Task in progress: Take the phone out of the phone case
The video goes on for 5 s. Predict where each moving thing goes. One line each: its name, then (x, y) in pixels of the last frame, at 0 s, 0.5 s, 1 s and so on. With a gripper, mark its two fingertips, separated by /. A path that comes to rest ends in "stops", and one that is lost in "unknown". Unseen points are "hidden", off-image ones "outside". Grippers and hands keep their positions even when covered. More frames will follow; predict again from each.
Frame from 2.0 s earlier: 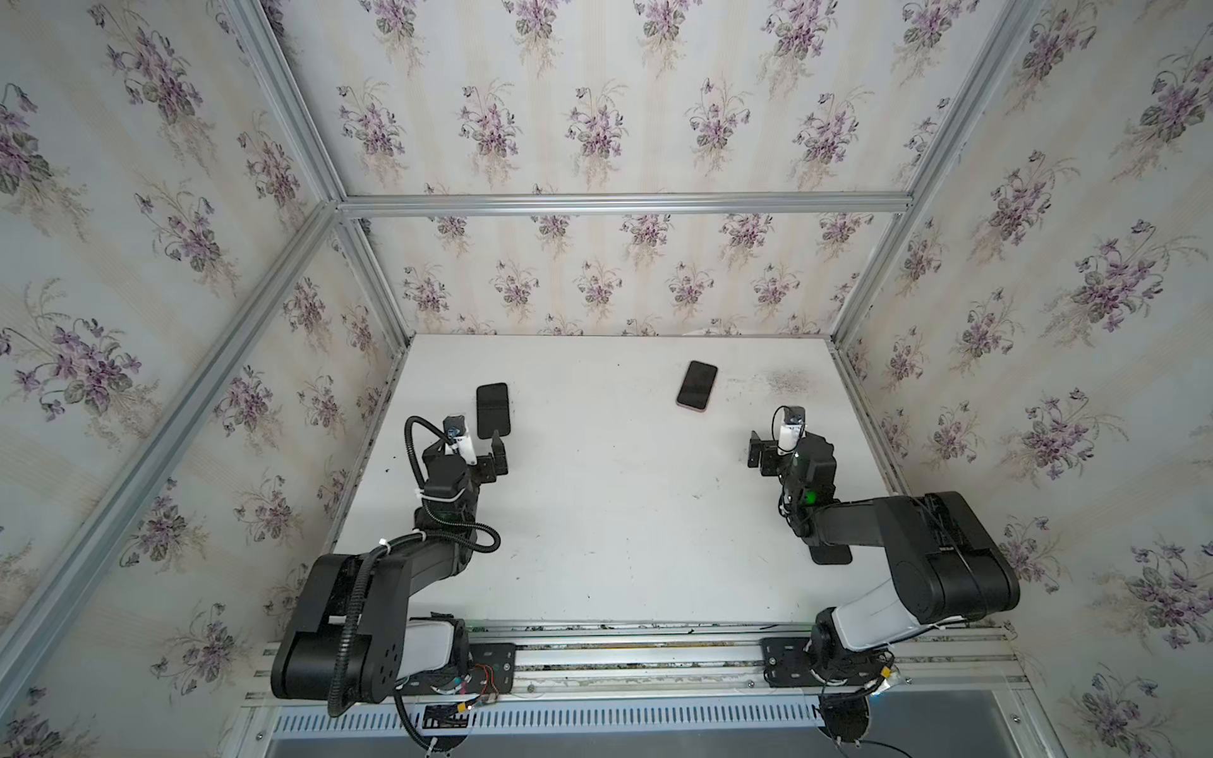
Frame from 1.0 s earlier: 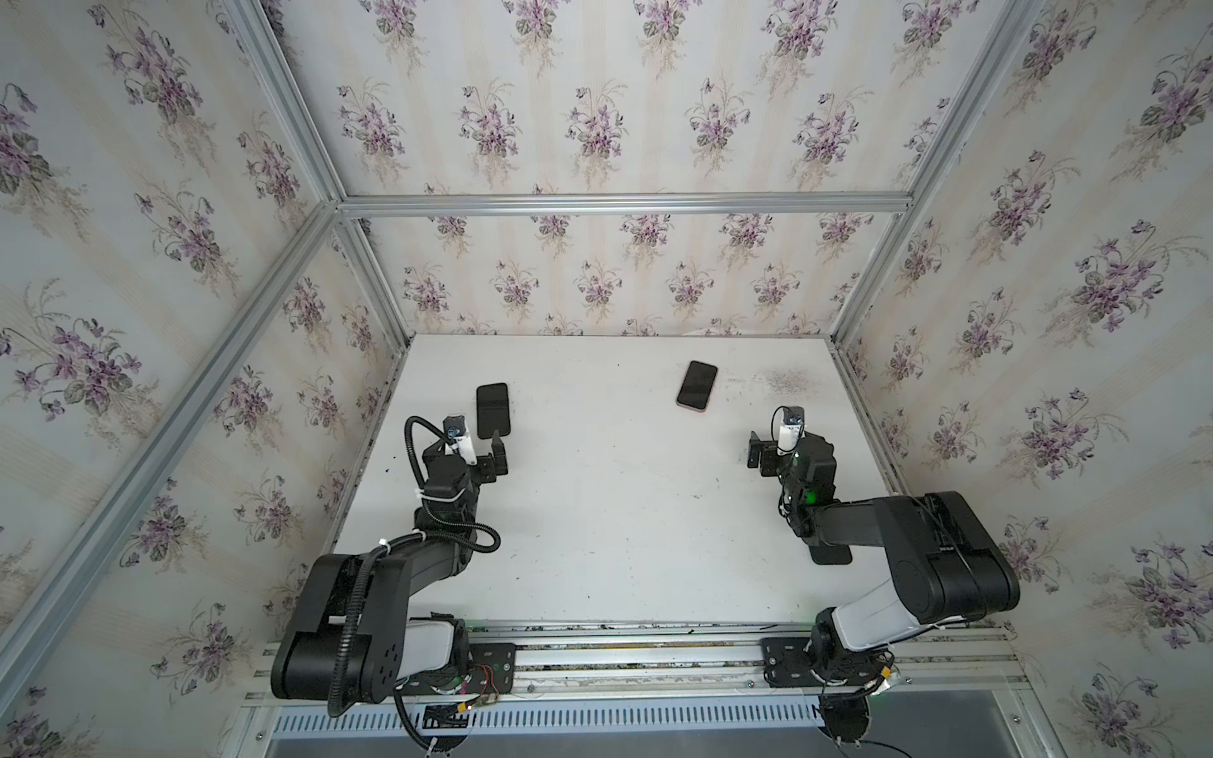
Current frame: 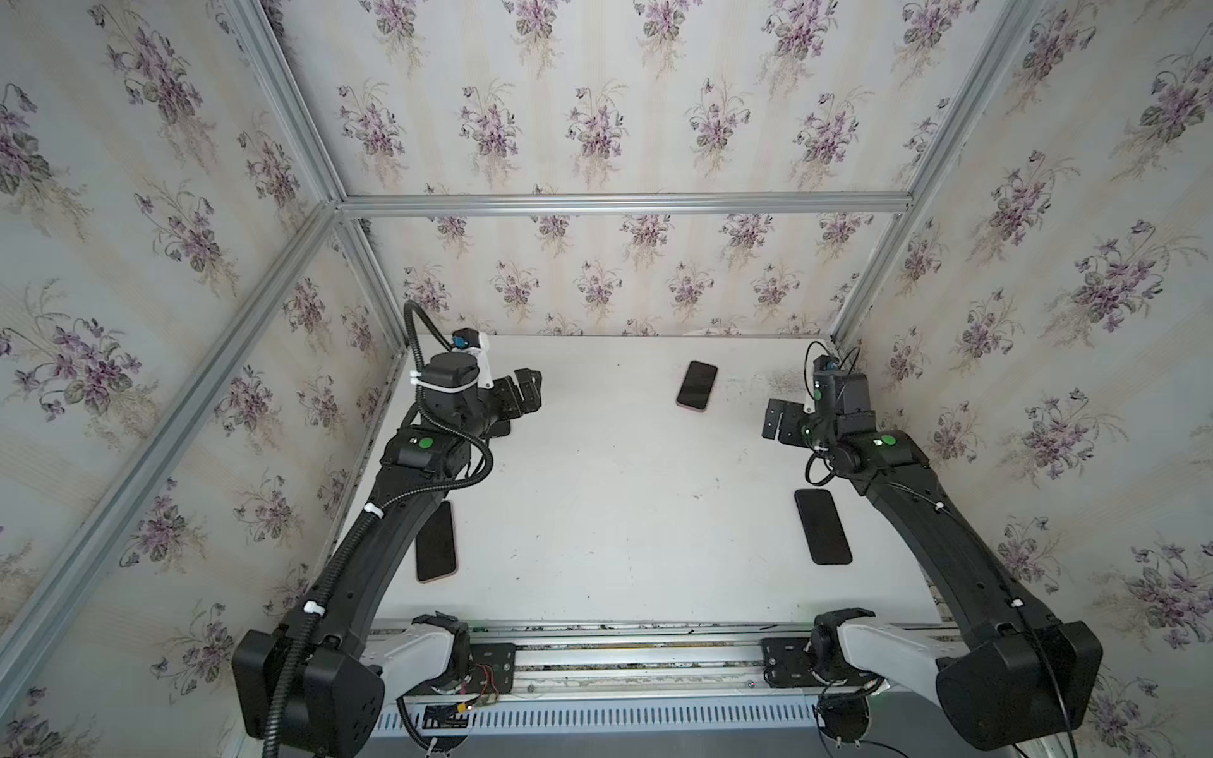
robot's left gripper: (493, 387)/(539, 376) (571, 433)/(615, 426) (573, 436)/(617, 430) (570, 441)/(614, 435) (575, 440)/(618, 435) (576, 440)/(620, 435) (578, 431)/(622, 427) (577, 434)/(621, 430) (573, 443)/(618, 439) stops
robot's right gripper: (770, 412)/(821, 422) (819, 495)/(863, 531) (825, 510)/(860, 552) (819, 510)/(850, 553) (800, 514)/(830, 557) (829, 513)/(866, 555) (823, 520)/(858, 561) (811, 522)/(842, 565) (785, 514)/(820, 552) (787, 520)/(829, 552) (793, 514)/(839, 540)

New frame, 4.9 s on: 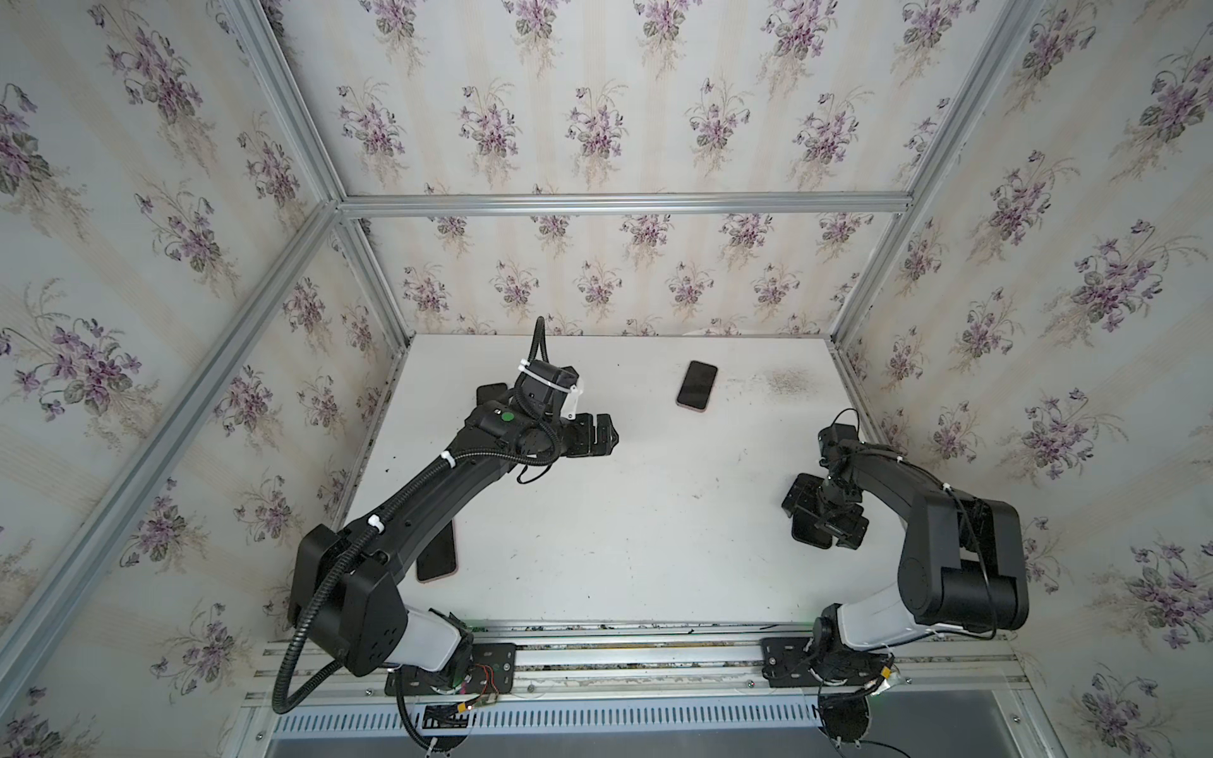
black smartphone: (811, 510) (811, 510) (811, 510) (807, 512) (766, 491) (718, 462) (681, 451) (675, 453) (669, 455) (639, 409) (573, 303)
black phone case: (811, 510) (811, 510) (811, 510) (807, 512) (766, 491) (718, 462) (681, 451) (675, 453) (669, 455) (639, 409) (573, 303)
robot's left gripper: (573, 443)/(617, 440) (573, 442)/(617, 438) (573, 442)/(617, 438) (578, 435)/(621, 431) (594, 430)/(636, 426) (632, 423)/(670, 418) (643, 431)/(673, 426) (648, 434)/(668, 431) (655, 431)/(663, 430) (631, 393)/(634, 392) (541, 289)/(543, 285)
robot's right gripper: (793, 516)/(838, 543) (791, 509)/(838, 530) (792, 515)/(832, 532) (792, 515)/(825, 530) (754, 500)/(787, 511) (695, 469)/(727, 469) (668, 465)/(698, 459) (661, 471)/(690, 461) (656, 475)/(685, 462) (649, 456)/(686, 441) (638, 331)/(653, 343)

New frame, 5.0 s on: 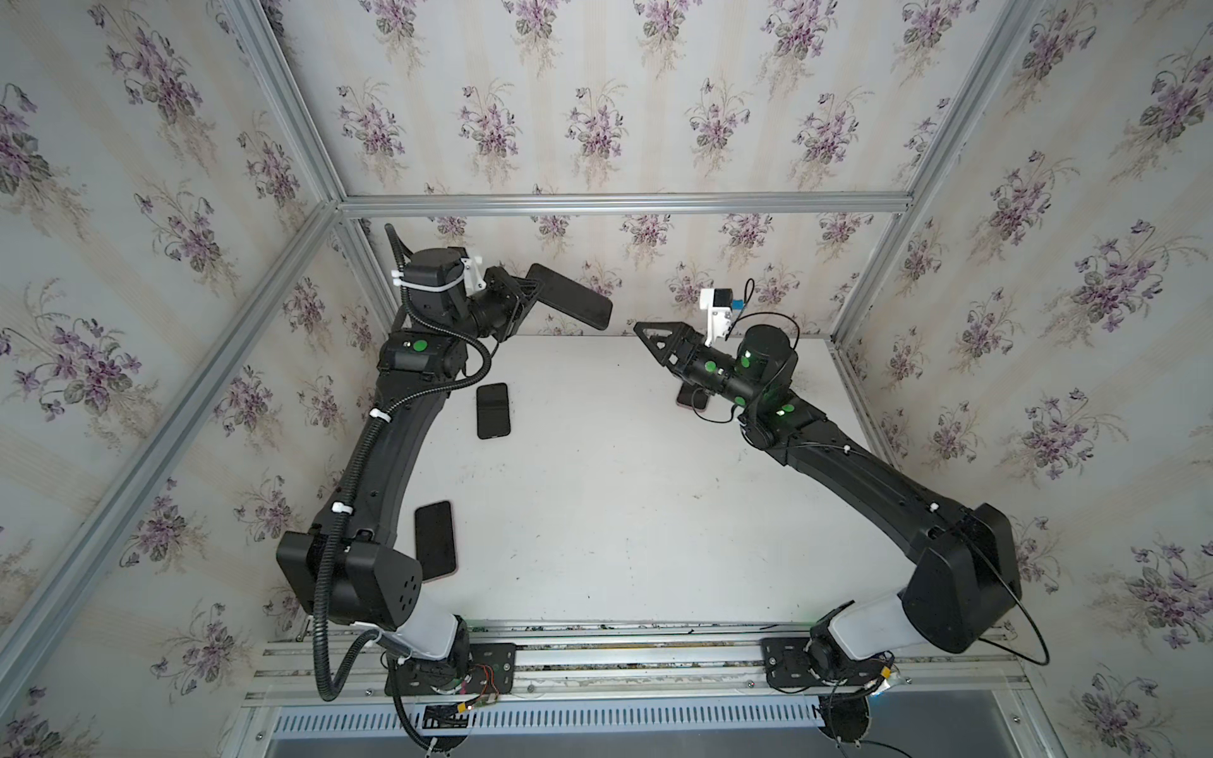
black smartphone: (569, 296) (574, 296) (577, 296) (578, 297) (580, 297) (583, 295) (589, 292) (600, 287) (608, 334) (615, 390) (621, 396)
black phone case: (569, 296) (574, 296) (577, 296) (578, 297) (580, 297) (583, 295) (589, 292) (600, 287) (608, 334) (615, 390) (621, 396)
robot's left gripper: (541, 288)/(543, 284) (546, 293)/(547, 289) (547, 294)/(547, 290) (548, 291)/(548, 287) (549, 294)/(549, 290) (549, 293)/(549, 289) (560, 291)/(560, 287) (570, 270)/(570, 265) (600, 351)/(603, 352) (606, 365)/(608, 368) (613, 373)/(615, 376)
robot's right gripper: (637, 326)/(650, 339) (616, 317)/(616, 328) (607, 320)/(606, 329) (614, 317)/(613, 324) (613, 318)/(612, 324) (614, 317)/(613, 320) (618, 328)/(618, 329) (654, 339)/(661, 336) (677, 391)/(686, 364) (654, 442)/(652, 417) (647, 441)/(645, 422)

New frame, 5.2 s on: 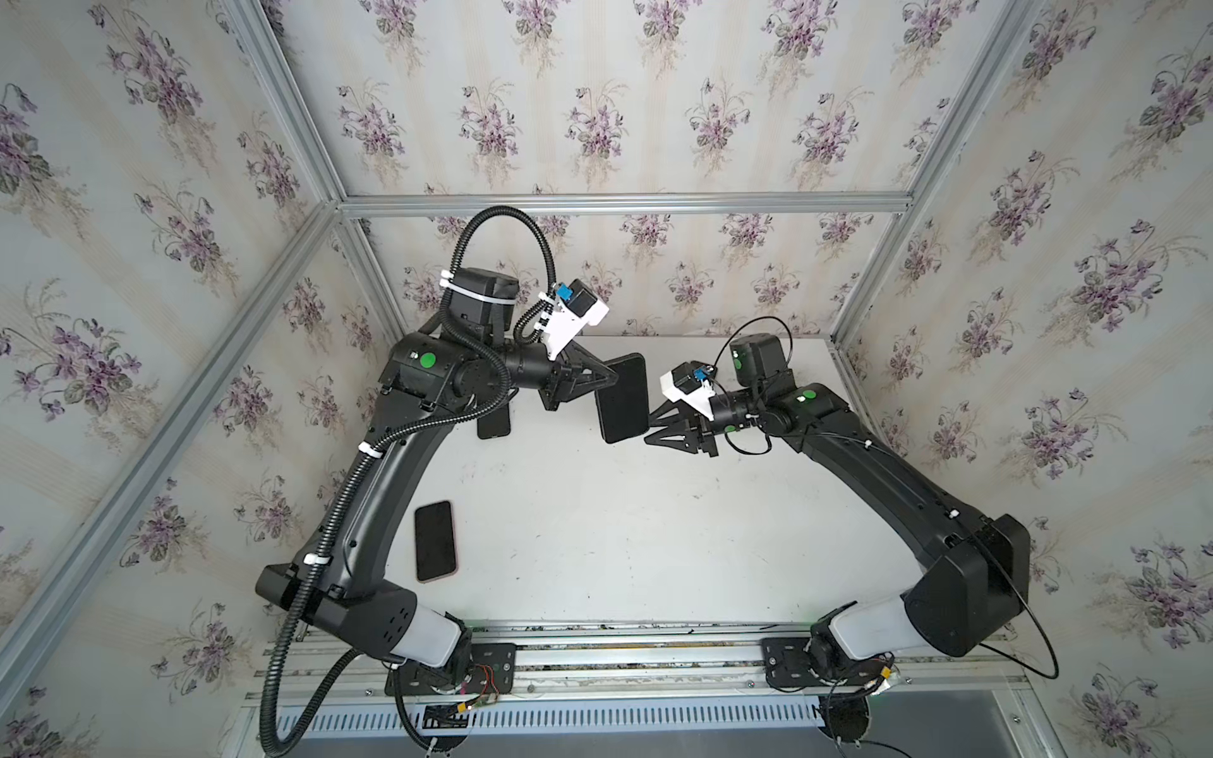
black smartphone: (622, 398) (623, 398) (626, 397) (630, 387) (632, 379) (635, 375) (624, 352) (627, 348) (628, 347) (631, 348) (631, 356)
black phone case: (622, 398) (623, 398) (626, 397) (630, 387) (632, 379) (635, 375) (624, 352) (627, 348) (628, 347) (631, 348) (631, 356)
robot's left gripper: (614, 373)/(616, 376) (615, 374)/(617, 377) (621, 369)/(623, 373) (643, 350)/(644, 352) (649, 340)/(650, 342) (648, 333)/(649, 333) (621, 312)/(622, 310) (621, 309)/(621, 306) (622, 308)/(622, 305) (624, 310)/(625, 307) (626, 317)/(626, 314)
robot's right gripper: (646, 440)/(644, 424) (645, 436)/(643, 426) (644, 437)/(643, 431) (632, 434)/(632, 428) (629, 423)/(630, 417) (639, 422)/(646, 400) (651, 400)/(661, 386) (637, 406)/(642, 390) (634, 401)/(641, 388) (639, 391)/(645, 381) (641, 391)/(641, 390)

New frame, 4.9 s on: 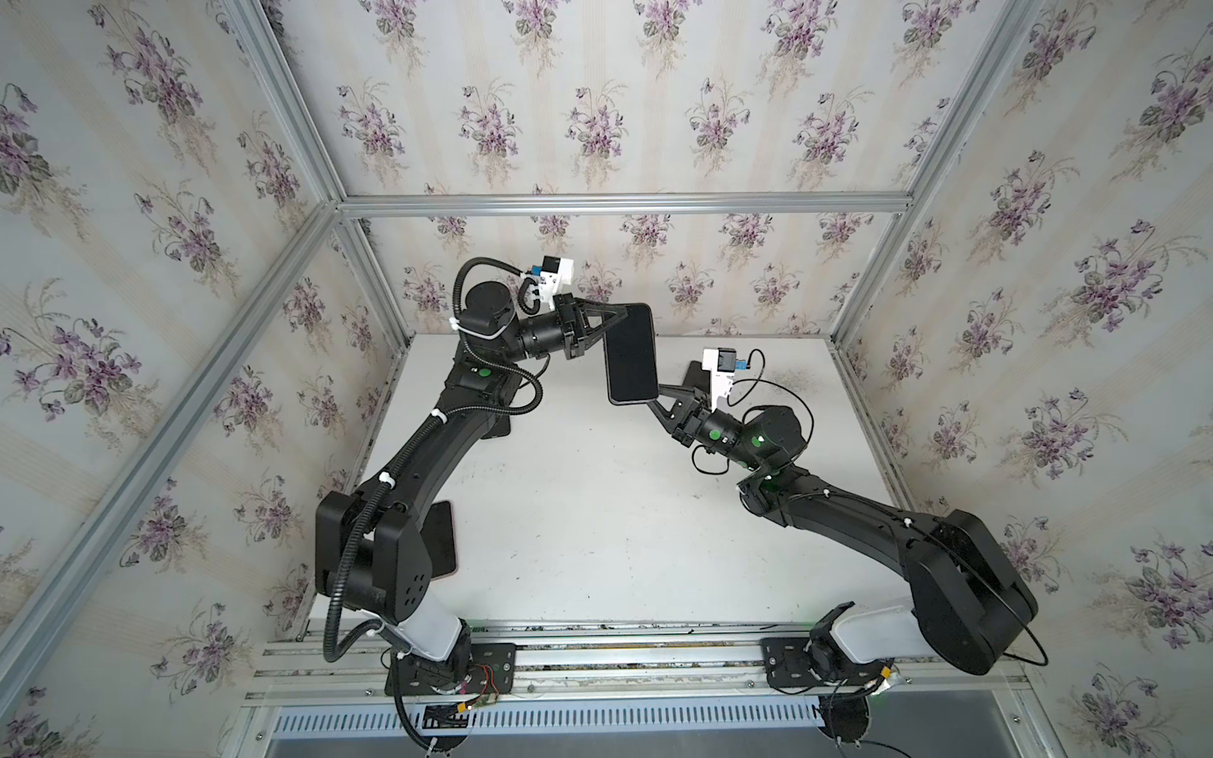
black smartphone: (631, 352) (632, 384) (639, 419) (641, 438) (641, 442) (641, 442) (635, 444) (621, 449) hidden (614, 462) (615, 460)
black phone case: (631, 352) (632, 384) (639, 419) (641, 438) (641, 442) (642, 442) (644, 442) (648, 444) stops
robot's left gripper: (626, 314)/(626, 312) (621, 359)/(624, 353) (617, 400)/(630, 382) (616, 416)/(649, 412) (616, 432)/(650, 452) (623, 430)/(640, 444) (637, 441)/(639, 443) (617, 432)/(620, 434) (594, 447)/(596, 449) (604, 471)/(605, 473) (615, 474)/(616, 478)
robot's right gripper: (641, 389)/(642, 387) (642, 413)/(643, 413) (650, 433)/(650, 434) (648, 444)/(649, 446) (649, 445)/(650, 446) (649, 445)/(650, 446) (649, 442)/(649, 443) (656, 448)/(656, 450) (666, 462)/(667, 463) stops

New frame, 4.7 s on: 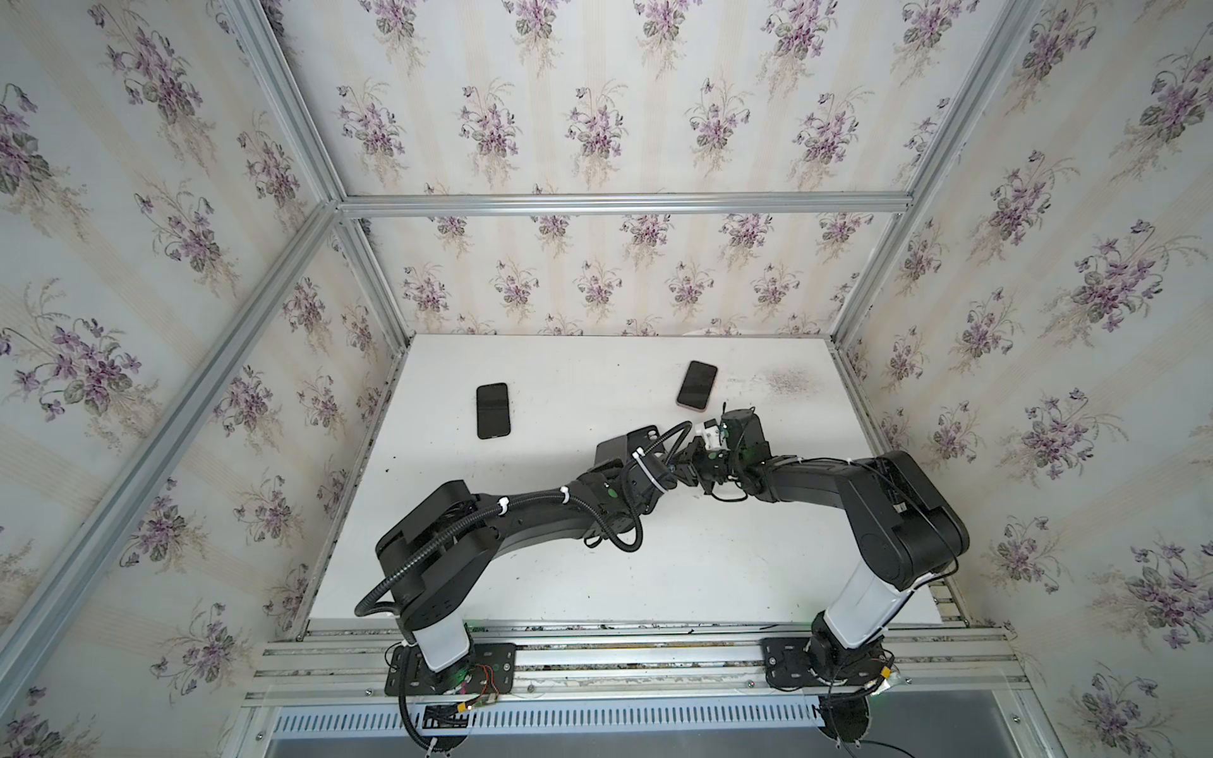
black smartphone: (614, 462) (616, 459) (616, 462) (605, 463) (573, 460) (555, 459) stops
black phone case: (646, 453) (650, 455) (652, 463) (641, 466) (607, 459) (589, 455) stops
robot's left gripper: (609, 473)/(610, 476) (616, 483)/(619, 492) (606, 457)/(628, 491) (542, 428)/(591, 441) (507, 409)/(560, 410) (504, 410)/(558, 411) (505, 404)/(559, 404) (515, 375)/(569, 374) (526, 380)/(578, 379) (524, 405)/(576, 403) (529, 406)/(580, 404)
robot's right gripper: (660, 465)/(661, 466) (665, 469)/(665, 470) (674, 481)/(675, 483) (658, 486)/(659, 487) (614, 476)/(615, 477) (596, 469)/(604, 477) (604, 466)/(626, 483) (664, 412)/(705, 425) (693, 376)/(735, 384) (684, 376)/(723, 384) (680, 388)/(716, 397)

